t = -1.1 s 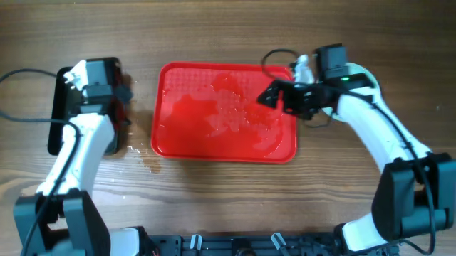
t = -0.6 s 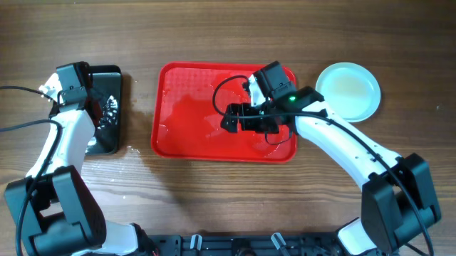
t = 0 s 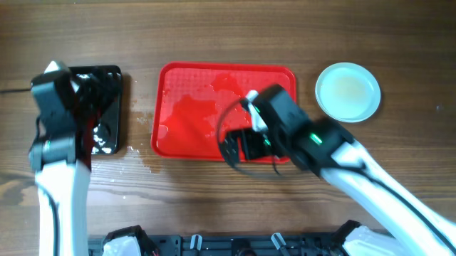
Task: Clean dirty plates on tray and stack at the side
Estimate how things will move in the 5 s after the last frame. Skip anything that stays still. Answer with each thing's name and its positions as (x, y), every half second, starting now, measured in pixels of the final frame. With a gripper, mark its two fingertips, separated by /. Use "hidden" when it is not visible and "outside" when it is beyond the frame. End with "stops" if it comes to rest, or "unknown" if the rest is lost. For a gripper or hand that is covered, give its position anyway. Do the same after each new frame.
robot's left gripper: (88, 100)/(111, 73) (103, 130)/(127, 104) (105, 130)/(128, 104) (108, 130)/(130, 104) (108, 131)/(131, 104) (108, 131)/(131, 104) (108, 131)/(131, 104) (108, 131)/(131, 104) (108, 131)/(131, 104) (108, 131)/(131, 104) (121, 122)/(151, 109)
robot's right gripper: (221, 147)/(254, 140) (267, 176)/(305, 164) (263, 173)/(301, 162) (264, 157)/(303, 149) (299, 136)/(329, 129) (316, 136)/(347, 130) (327, 130)/(361, 130) (327, 131)/(365, 129) stops

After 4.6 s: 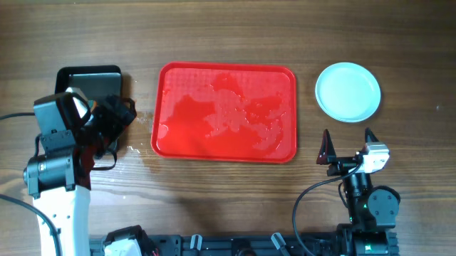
robot's left gripper: (107, 131)/(130, 104) (126, 121)/(157, 112) (130, 134)/(160, 130) (125, 132)/(157, 133) (124, 136)/(160, 138) (122, 136)/(160, 139) (121, 135)/(160, 139) (120, 135)/(160, 139) (114, 137)/(153, 137) stops

